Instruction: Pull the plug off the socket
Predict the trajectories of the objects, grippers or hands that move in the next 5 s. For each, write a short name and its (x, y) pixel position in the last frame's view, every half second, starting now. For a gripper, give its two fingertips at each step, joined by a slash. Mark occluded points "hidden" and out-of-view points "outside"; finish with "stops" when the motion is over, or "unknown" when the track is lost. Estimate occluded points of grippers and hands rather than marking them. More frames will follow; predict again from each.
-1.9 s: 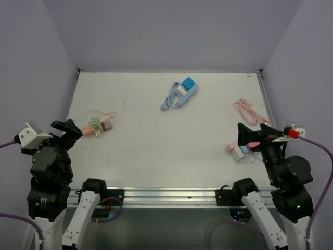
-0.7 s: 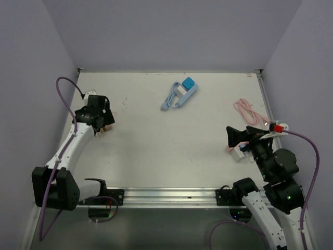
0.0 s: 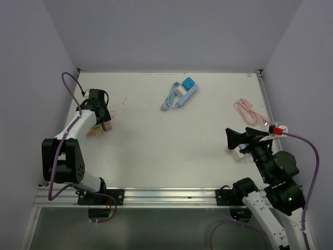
tan cube socket: (96, 128) (96, 128) (97, 128) (112, 127) (140, 135) (152, 138) (153, 139) (153, 139) (154, 139) (155, 139) (145, 136)
green plug: (96, 124) (96, 124) (96, 124) (110, 123) hidden hidden hidden hidden hidden hidden hidden
pinkish-brown plug: (107, 126) (107, 126) (107, 125) (122, 125) (150, 135) (162, 139) (163, 140) (163, 139) (164, 139) (166, 139) (168, 137)
salmon plug with thin cable: (87, 132) (87, 132) (88, 132) (103, 129) (131, 134) (143, 137) (144, 137) (143, 137) (144, 138) (145, 138) (135, 137)
robot's left gripper: (88, 125)/(103, 120) (87, 127)/(100, 123) (90, 127)/(102, 123) (108, 124)/(118, 122) (140, 129)/(150, 130) (147, 133)/(157, 134) (148, 133)/(158, 134) (147, 133)/(157, 134) stops
robot's right gripper: (227, 128)/(246, 126) (227, 128)/(246, 127) (227, 129)/(246, 128) (220, 129)/(238, 127) (194, 135)/(207, 133) (177, 137)/(187, 141) (163, 139)/(169, 142) (161, 139)/(164, 140) (163, 139)/(165, 140) (166, 138)/(168, 139) (168, 137)/(170, 138)

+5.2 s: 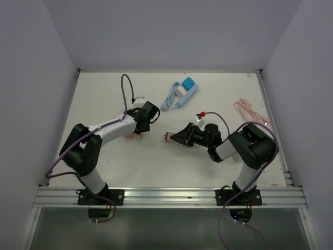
pinkish-brown plug: (170, 136) (173, 136) (177, 138) stops
robot's left gripper: (132, 129)/(142, 128) (132, 130)/(142, 130) (135, 128)/(146, 131) (135, 123)/(152, 128) (123, 128)/(141, 125) (126, 141)/(140, 130) (139, 138)/(151, 124) (137, 137)/(148, 123) (132, 132)/(141, 123) (131, 118)/(144, 113) (133, 120)/(149, 111)
robot's right gripper: (171, 137)/(172, 138) (175, 137)/(177, 138) (176, 135)/(182, 139) (181, 134)/(193, 137) (177, 136)/(190, 133) (178, 140)/(192, 137) stops

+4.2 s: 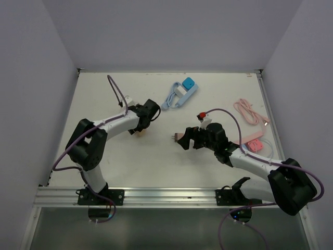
robot's left gripper: (130, 128)/(140, 121) (130, 114)/(147, 109) (138, 127)/(153, 118) (137, 130)/(149, 119) (137, 129)/(146, 121) (135, 128)/(145, 124) (140, 134)/(150, 135) (142, 135)/(156, 139) (143, 135)/(157, 138) (144, 137)/(155, 139) (145, 139)/(156, 142)
robot's right gripper: (178, 141)/(191, 137) (178, 141)/(191, 137) (178, 141)/(191, 137) (177, 142)/(190, 138) (177, 142)/(190, 139) (177, 143)/(190, 139) (176, 142)/(189, 138) (174, 139)/(186, 137) (174, 138)/(185, 138) (171, 138)/(183, 138) (162, 126)/(171, 129)

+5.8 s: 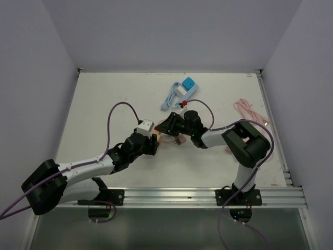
tan cube socket: (157, 140) (157, 139) (156, 140) (152, 147) (151, 146) (152, 143) hidden hidden (151, 145) stops
salmon plug with thin cable: (156, 131) (155, 130) (159, 123) (169, 108) (171, 116) (174, 128) stops
robot's left gripper: (149, 139)/(159, 143) (147, 142)/(157, 145) (149, 138)/(159, 141) (142, 150)/(152, 152) (142, 145)/(153, 147) (144, 143)/(154, 145) (146, 143)/(156, 145) (143, 142)/(160, 145) (141, 126)/(159, 127) (112, 123)/(131, 121) (110, 126)/(129, 125)
robot's right gripper: (156, 128)/(159, 129) (155, 129)/(157, 130) (157, 122)/(159, 124) (172, 101)/(175, 103) (171, 115)/(174, 117) (171, 128)/(180, 132) (173, 130)/(185, 132) (170, 137)/(183, 136) (163, 144)/(175, 135) (153, 151)/(162, 137) (151, 153)/(160, 139)

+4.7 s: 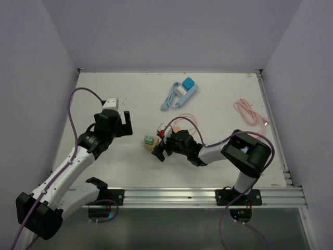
robot's left gripper: (111, 127)/(130, 126) (111, 127)/(129, 126) (114, 127)/(132, 126) (120, 126)/(137, 126) (136, 134)/(150, 134) (144, 136)/(156, 135) (148, 135)/(154, 135) (148, 136)/(154, 135) (147, 139)/(153, 138) (146, 137)/(152, 135) (145, 135)/(151, 134)

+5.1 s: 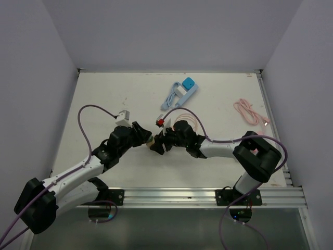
tan cube socket: (152, 143) (147, 133) (143, 129) (141, 128) (150, 143) (164, 143) (180, 133) (184, 134) (174, 139) (146, 138) (135, 140)
green plug: (148, 138) (142, 128) (136, 124) (131, 122) (109, 108) (121, 112) (151, 128) (162, 135) (164, 136) hidden hidden
robot's left gripper: (144, 134)/(150, 132) (135, 121)/(141, 119) (129, 119)/(135, 116) (125, 118)/(130, 115) (91, 103)/(96, 97) (110, 109)/(115, 105) (146, 126)/(153, 124) (161, 132)/(169, 131) (149, 126)/(165, 123) (97, 106)/(114, 98) (90, 116)/(107, 107)
robot's right gripper: (151, 148)/(157, 139) (145, 138)/(150, 129) (141, 135)/(147, 126) (139, 134)/(145, 125) (152, 152)/(157, 143) (156, 146)/(162, 137) (173, 135)/(182, 128) (180, 138)/(190, 132) (174, 143)/(183, 137) (144, 142)/(150, 134) (133, 145)/(139, 136)

